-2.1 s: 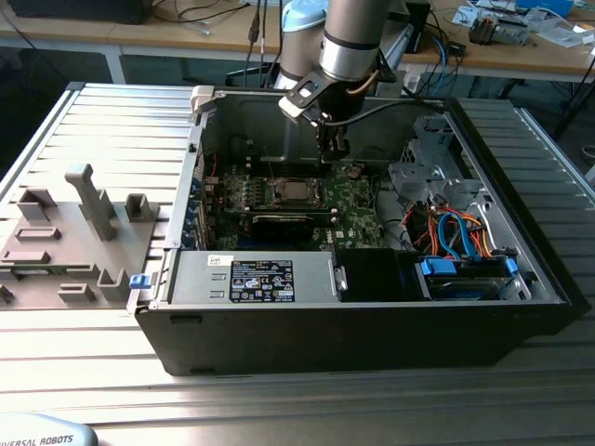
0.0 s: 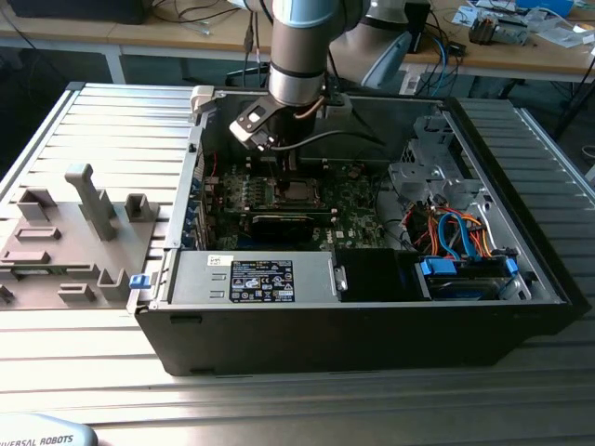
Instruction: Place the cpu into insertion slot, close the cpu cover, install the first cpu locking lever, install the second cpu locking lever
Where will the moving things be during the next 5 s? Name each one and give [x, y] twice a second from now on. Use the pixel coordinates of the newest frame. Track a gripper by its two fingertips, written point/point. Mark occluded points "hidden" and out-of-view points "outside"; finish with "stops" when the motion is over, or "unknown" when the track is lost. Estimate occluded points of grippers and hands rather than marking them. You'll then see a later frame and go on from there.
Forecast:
gripper: [283, 187]/[283, 186] [284, 188]/[284, 188] [294, 188]/[294, 188] [296, 181]/[296, 181] [297, 170]/[297, 170] [298, 163]/[298, 163] stops

